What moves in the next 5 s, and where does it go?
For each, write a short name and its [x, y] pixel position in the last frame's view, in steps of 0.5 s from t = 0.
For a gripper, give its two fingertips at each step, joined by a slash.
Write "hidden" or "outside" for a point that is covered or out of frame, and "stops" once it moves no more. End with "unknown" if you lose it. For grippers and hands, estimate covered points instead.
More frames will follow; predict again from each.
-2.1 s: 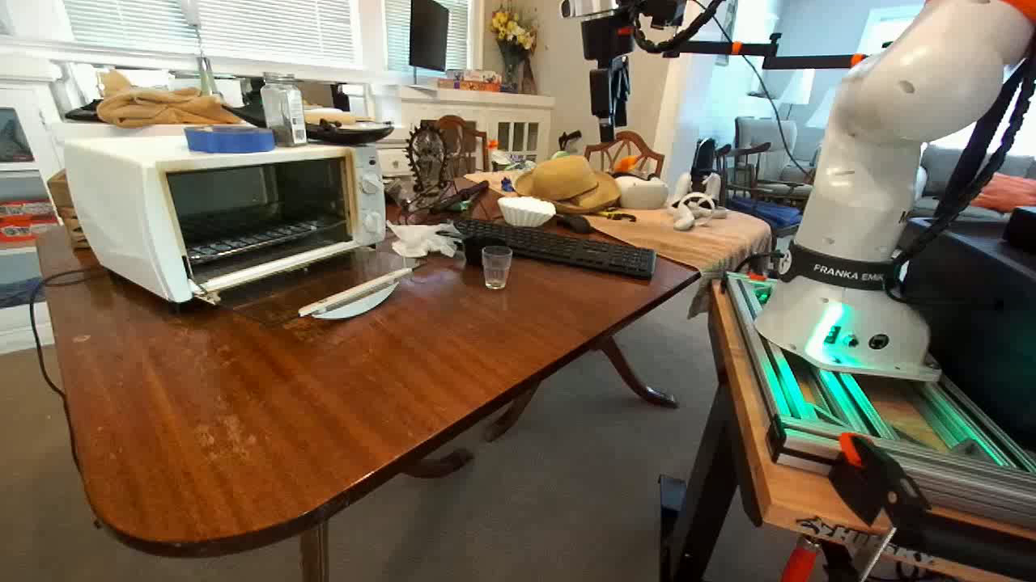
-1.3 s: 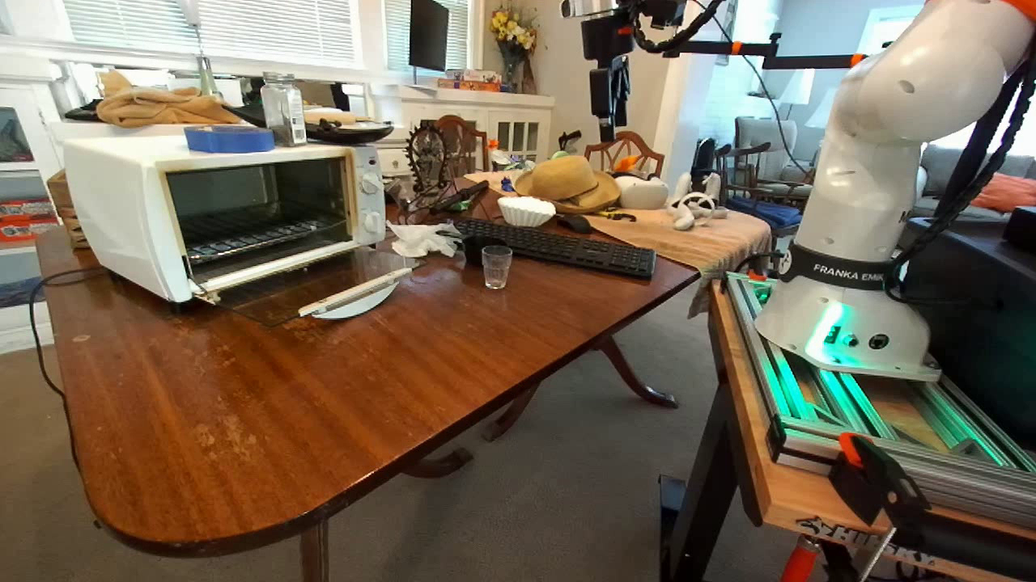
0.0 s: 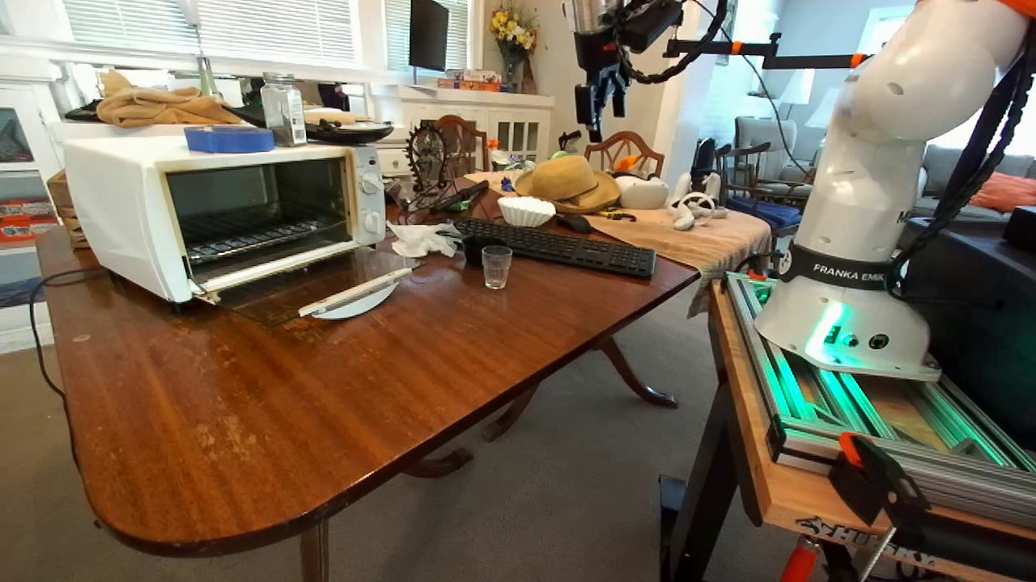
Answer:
gripper: [618, 116]/[597, 140] [607, 122]/[585, 146] [601, 124]/[583, 148] [599, 123]/[581, 147] [569, 111]/[554, 138] [533, 131]/[523, 157] [534, 164]/[527, 189] [539, 167]/[533, 192] [535, 188]/[531, 213] [519, 196]/[517, 222] [514, 209]/[513, 225]

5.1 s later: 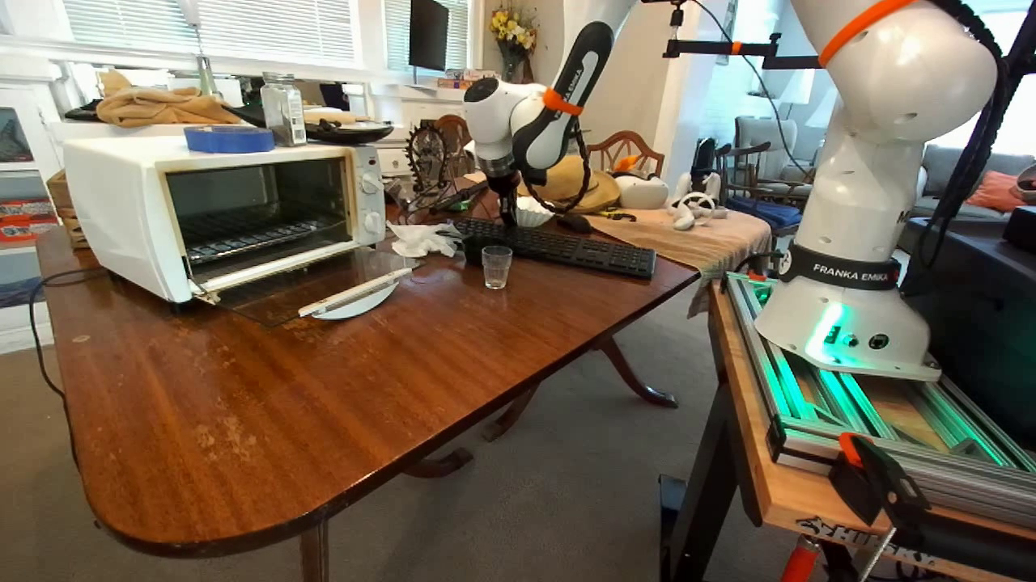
white paper coffee filter: [526, 212] [526, 212] [521, 203] [513, 197] [512, 202] [520, 206] [526, 207] [528, 206] [527, 206] [528, 202] [534, 193]
gripper: [514, 211]/[513, 225] [515, 220]/[515, 220] [513, 203]/[513, 203] [510, 190]/[510, 190] [513, 196]/[513, 197] [520, 213]/[520, 216] [535, 209]/[527, 223] [540, 205]/[528, 219] [528, 214]/[525, 218] [523, 207]/[523, 207] [540, 193]/[540, 194]

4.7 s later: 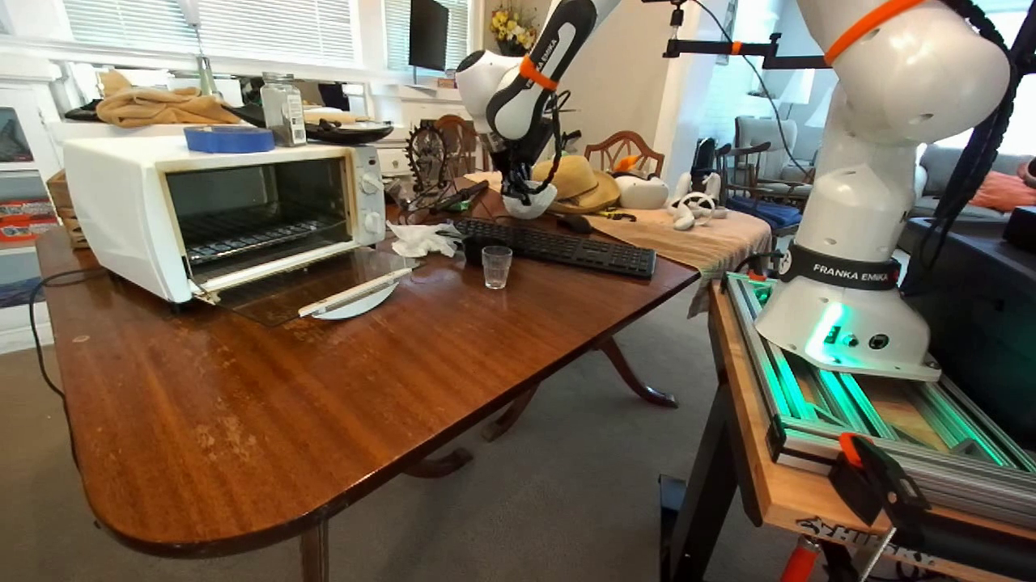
white paper coffee filter: [529, 199] [537, 190] [542, 180] [540, 172] [521, 163] [483, 139] [460, 127] [447, 123] [438, 124] [413, 128] [393, 133]
gripper: [528, 202]/[528, 202] [546, 188]/[546, 188] [556, 174]/[556, 174] [543, 176]/[543, 177] [525, 169]/[525, 170] [494, 144]/[493, 144] [471, 127]/[471, 128] [465, 124]/[465, 125] [459, 125]/[459, 126] [431, 128]/[431, 129] [396, 136]/[396, 137]

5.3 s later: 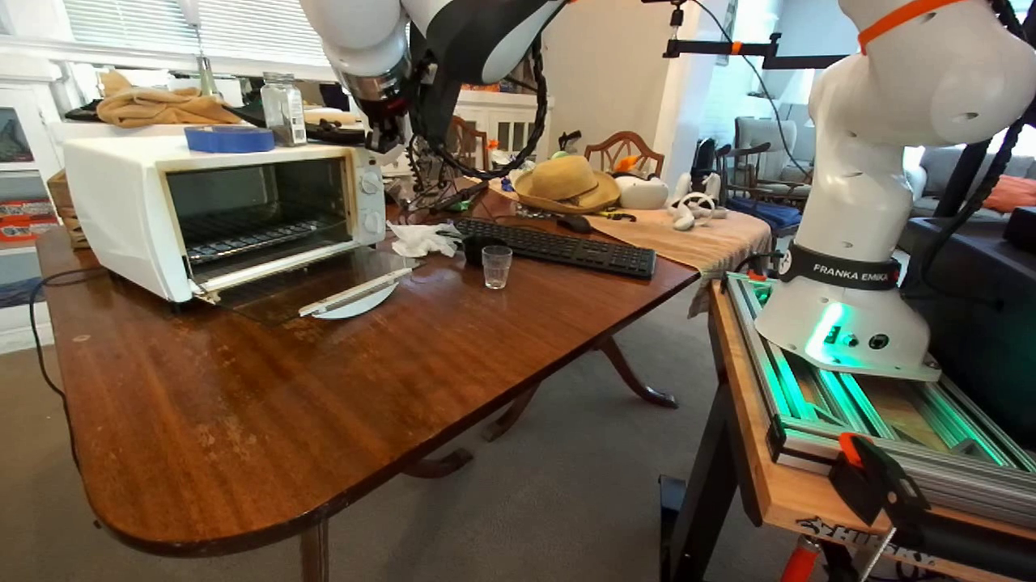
white paper coffee filter: [384, 136] [350, 141] [310, 160] [291, 173] [276, 166] [261, 158] [247, 150] [232, 143] [241, 159] [243, 175] [235, 185]
gripper: [397, 136]/[396, 137] [379, 144]/[379, 145] [348, 167]/[348, 168] [330, 184]/[330, 185] [314, 186]/[313, 186] [312, 186]/[312, 187] [299, 192]/[298, 192] [275, 200]/[275, 201] [260, 204]/[259, 205] stops

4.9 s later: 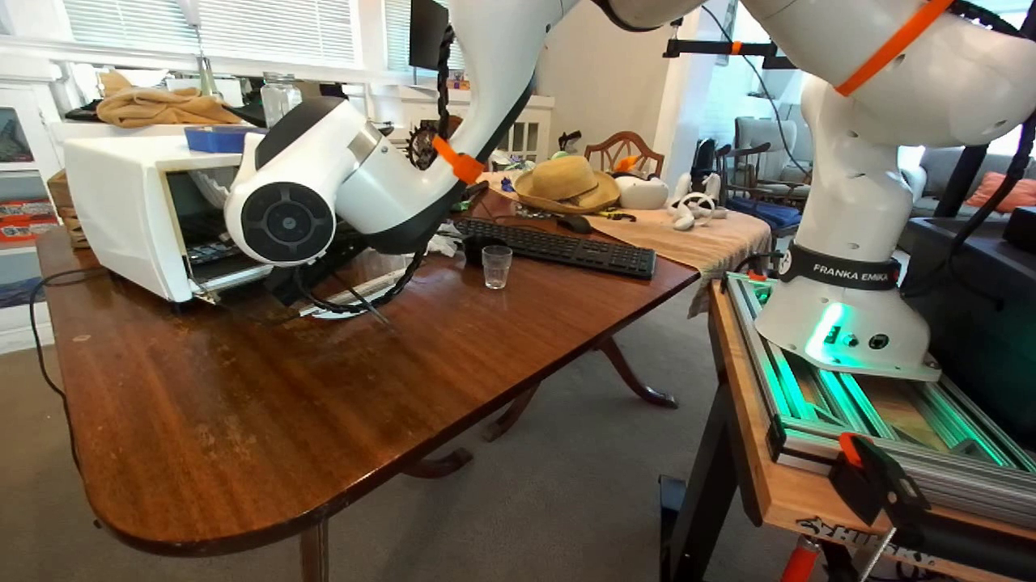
white paper coffee filter: [235, 184] [235, 186] [235, 188] [232, 189] [237, 189] [245, 189] [239, 198] stops
gripper: [255, 208]/[254, 209] [254, 209]/[253, 209] [255, 216]/[254, 217] [252, 217]/[252, 218] [257, 220]/[256, 220] [271, 208]/[266, 211] [267, 204]/[233, 226] [277, 205]/[225, 241] [294, 224]/[240, 261] [306, 223]/[253, 260] [288, 245]/[232, 287]

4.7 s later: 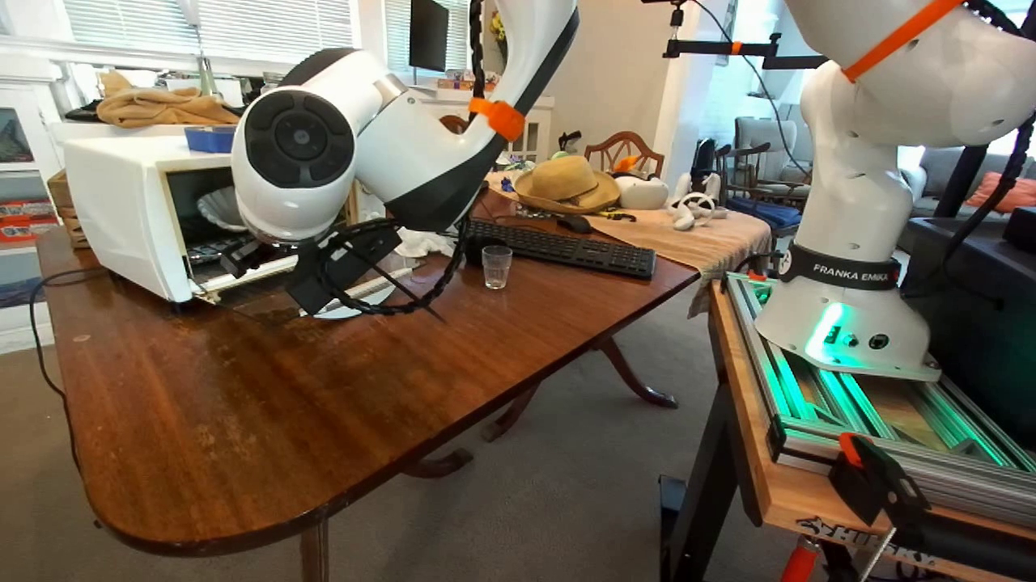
gripper: [304, 223]/[251, 259] [279, 266]/[222, 314] [281, 307]/[226, 365] [312, 293]/[262, 346] [366, 270]/[321, 319] [375, 249]/[334, 297] [386, 191]/[346, 238] [402, 110]/[363, 160] [366, 121]/[327, 175] [361, 123]/[322, 179] [312, 149]/[269, 208]

